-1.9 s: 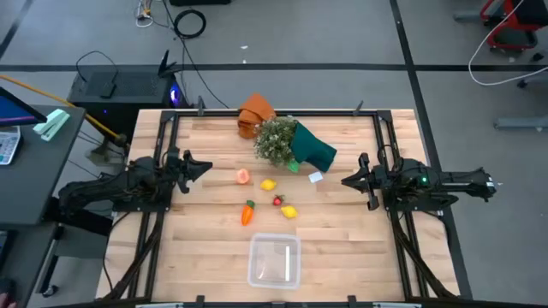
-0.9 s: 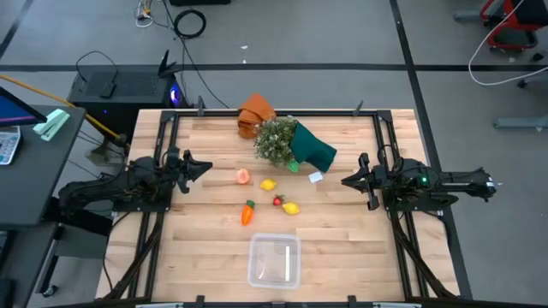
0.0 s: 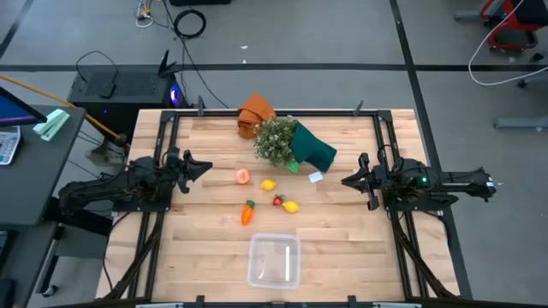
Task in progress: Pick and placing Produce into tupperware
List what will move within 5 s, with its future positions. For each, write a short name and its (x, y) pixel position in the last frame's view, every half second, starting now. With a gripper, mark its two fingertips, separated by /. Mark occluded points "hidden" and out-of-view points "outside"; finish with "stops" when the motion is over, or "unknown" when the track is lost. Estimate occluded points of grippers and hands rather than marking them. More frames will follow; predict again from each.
yellow lemon: (290, 206) (291, 203) (292, 198) (293, 190) (293, 182) (292, 175) stops
robot's left gripper: (212, 164)/(212, 165) (212, 164)/(212, 165) (212, 164)/(212, 165) (212, 164)/(212, 165) (212, 164)/(212, 165) (213, 163)/(213, 163) (213, 162)/(213, 163) (212, 160)/(212, 160) (198, 138)/(199, 138) (195, 134)/(195, 135) (216, 134)/(216, 134)
robot's right gripper: (342, 182)/(342, 182) (342, 182)/(342, 182) (342, 182)/(342, 182) (342, 182)/(342, 182) (342, 182)/(342, 182) (342, 182)/(342, 182) (341, 172)/(341, 172) (338, 163)/(338, 162) (345, 146)/(345, 145) (351, 136)/(351, 135) (323, 140)/(323, 139)

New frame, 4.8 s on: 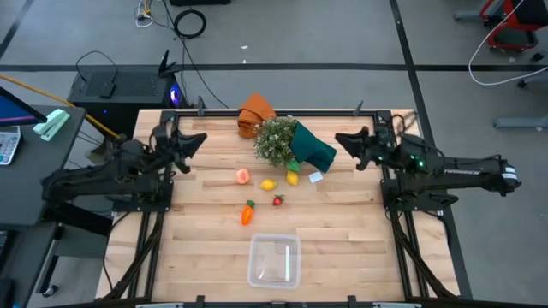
robot's left gripper: (208, 134)/(208, 135) (225, 135)/(226, 136) (231, 146)/(231, 146) (249, 157)/(249, 157) (249, 164)/(249, 164) (242, 173)/(243, 174) (231, 174)/(233, 175) (233, 175)/(235, 176) (239, 178)/(244, 180) (236, 177)/(252, 182) (232, 168)/(252, 175)
robot's right gripper: (333, 136)/(333, 135) (320, 145)/(320, 143) (322, 147)/(323, 145) (322, 144)/(323, 141) (323, 147)/(324, 144) (325, 150)/(326, 147) (325, 148)/(327, 146) (325, 148)/(327, 146) (328, 154)/(330, 151) (329, 159)/(330, 157) (328, 160)/(330, 157)

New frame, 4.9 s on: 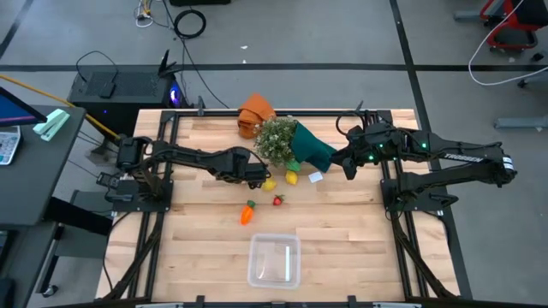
peach: (242, 176) (244, 178) (246, 178) (246, 178) (246, 178) hidden hidden (270, 199) (275, 211) (274, 229) (279, 250)
robot's left gripper: (232, 169)/(252, 175) (232, 170)/(251, 177) (235, 172)/(254, 179) (238, 172)/(251, 178) (239, 173)/(251, 178) (241, 171)/(253, 176) (249, 182)/(259, 188) (266, 197)/(273, 204) (279, 208)/(280, 221) (278, 223)/(277, 237) (281, 250)/(280, 264)
robot's right gripper: (328, 160)/(330, 157) (328, 160)/(330, 157) (328, 160)/(330, 157) (328, 159)/(330, 157) (328, 159)/(330, 157) (328, 159)/(330, 157) (328, 159)/(330, 157) (328, 160)/(330, 157) (328, 160)/(330, 157) (329, 164)/(330, 162) (329, 173)/(330, 170)

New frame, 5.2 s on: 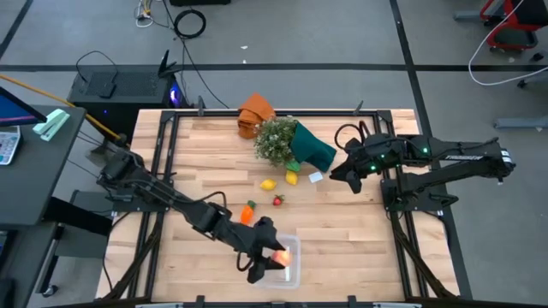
peach: (282, 257) (282, 255) hidden hidden hidden hidden hidden hidden (271, 258) stops
robot's left gripper: (286, 252)/(285, 268) (282, 249)/(283, 265) (274, 250)/(275, 265) (270, 249)/(271, 264) (271, 251)/(272, 265) (272, 248)/(273, 266) (273, 249)/(274, 267) (270, 237)/(271, 256) (251, 213)/(261, 228) (242, 204)/(255, 216) (232, 212)/(241, 219)

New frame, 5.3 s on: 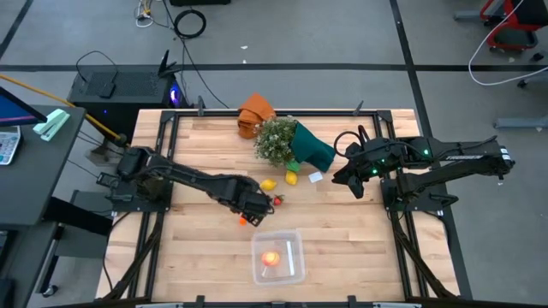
orange toy carrot: (247, 213) (247, 213) (247, 213) (247, 213) (246, 212) (249, 210) (252, 208) (256, 206) (274, 208) (283, 214) hidden
robot's left gripper: (240, 203)/(248, 210) (244, 198)/(256, 206) (243, 204)/(254, 214) (243, 207)/(255, 216) (241, 210)/(252, 219) (243, 212)/(250, 218) (245, 209)/(252, 215) (260, 209)/(266, 217) (275, 211)/(280, 221) (279, 225)/(283, 235) (275, 239)/(278, 250)

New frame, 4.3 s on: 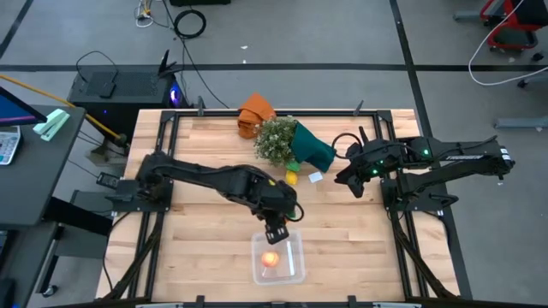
orange toy carrot: (283, 214) hidden hidden hidden hidden hidden hidden hidden (283, 246) stops
robot's left gripper: (278, 216)/(282, 226) (277, 234)/(280, 245) (275, 240)/(277, 251) (278, 242)/(280, 253) (277, 242)/(279, 253) (276, 242)/(278, 253) (278, 242)/(280, 254) (282, 237)/(284, 248) (273, 205)/(277, 216) (238, 192)/(242, 202) (242, 187)/(246, 196)

